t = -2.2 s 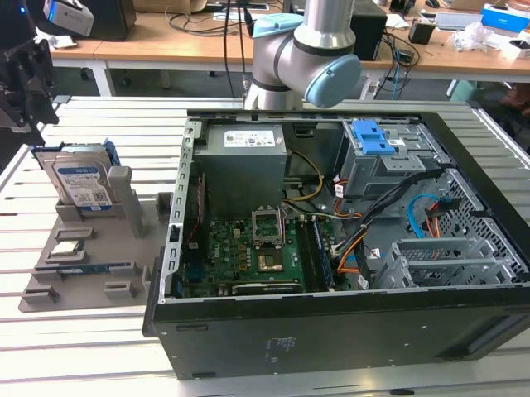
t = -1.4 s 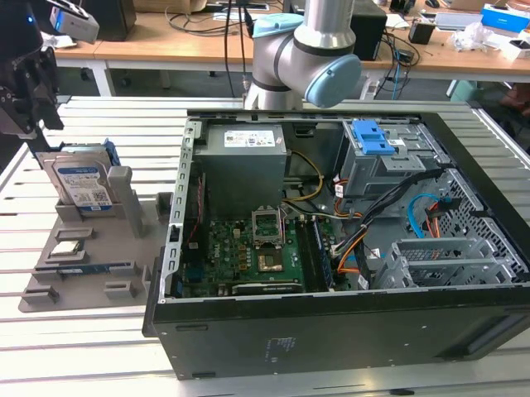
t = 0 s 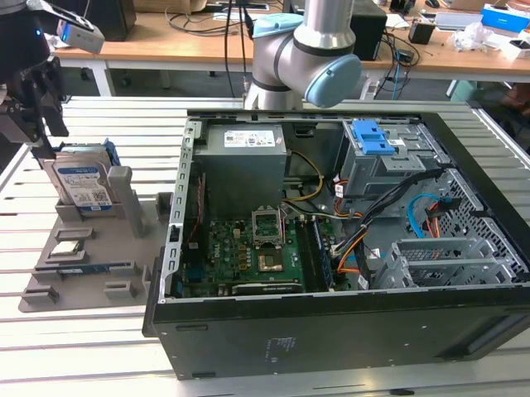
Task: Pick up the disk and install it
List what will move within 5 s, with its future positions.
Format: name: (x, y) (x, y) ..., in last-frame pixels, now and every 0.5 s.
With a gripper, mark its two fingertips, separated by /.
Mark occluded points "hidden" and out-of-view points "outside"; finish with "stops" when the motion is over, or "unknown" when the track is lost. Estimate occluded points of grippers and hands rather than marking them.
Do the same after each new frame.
black robot gripper: (45, 158)/(60, 136) (49, 156)/(63, 135) (54, 154)/(68, 133) (55, 157)/(69, 136) (57, 159)/(71, 138) (58, 162)/(72, 141) (60, 165)/(73, 144) (61, 167)/(74, 145) (62, 168)/(75, 147) stops

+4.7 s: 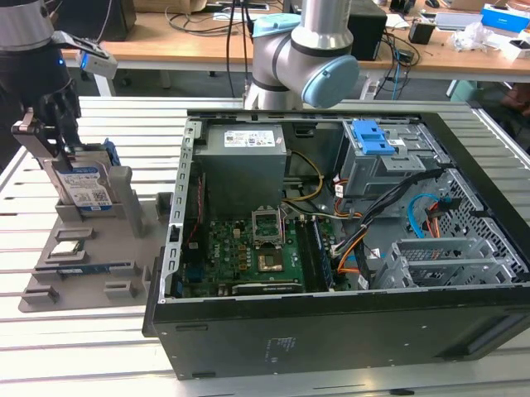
black robot gripper: (63, 171)/(76, 150) (64, 172)/(77, 150) (64, 173)/(77, 151) (65, 173)/(78, 152) (67, 176)/(79, 154) (68, 178)/(80, 156) (68, 178)/(80, 157) (69, 177)/(78, 161) stops

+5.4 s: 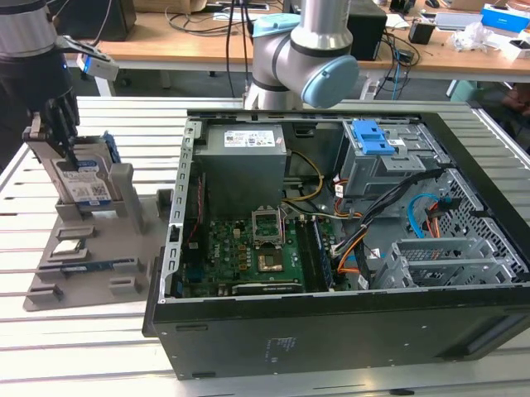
hard disk in blue caddy: (81, 172) (79, 166) (77, 159) (74, 153) (72, 146) (70, 141) (69, 135) (66, 126) (64, 119) (62, 113) (60, 107)
black robot gripper: (68, 170)/(74, 160) (65, 163)/(71, 152) (63, 156)/(69, 145) (60, 148)/(66, 138) (57, 141)/(64, 131) (55, 135)/(62, 125) (53, 128)/(59, 119) (50, 121)/(56, 111) (47, 112)/(54, 103) (44, 105)/(51, 95) (41, 98)/(49, 88)

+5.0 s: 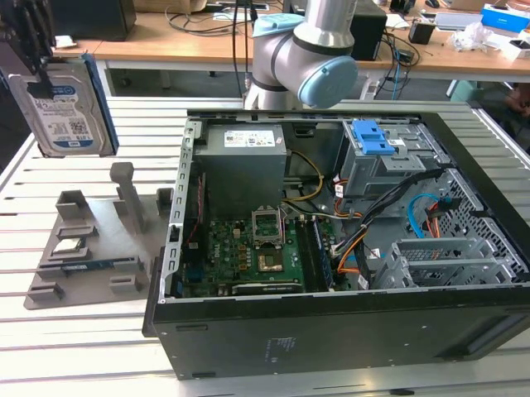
hard disk in blue caddy: (60, 107) (58, 100) (55, 92) (52, 84) (49, 74) (45, 63) (41, 51) (37, 39) (33, 27) (29, 15) (26, 9)
black robot gripper: (41, 98)/(49, 88) (38, 91)/(46, 81) (35, 82)/(43, 73) (31, 73)/(40, 64) (27, 62)/(36, 53) (22, 50)/(31, 42) (16, 36)/(26, 28) outside outside outside outside

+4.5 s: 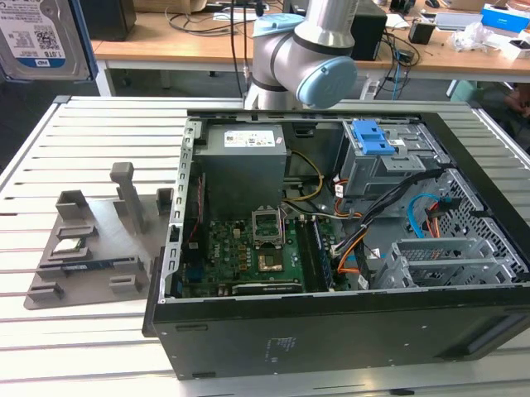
hard disk in blue caddy: (29, 15) (26, 9) (22, 4) (29, 2) (44, 2) (62, 2) (78, 2) (90, 2) (105, 2) (124, 2) (143, 2)

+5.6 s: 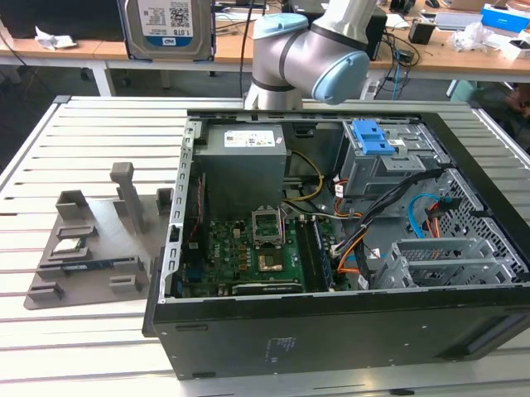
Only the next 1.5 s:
hard disk in blue caddy: (166, 3) (180, 3) (194, 3) (210, 3)

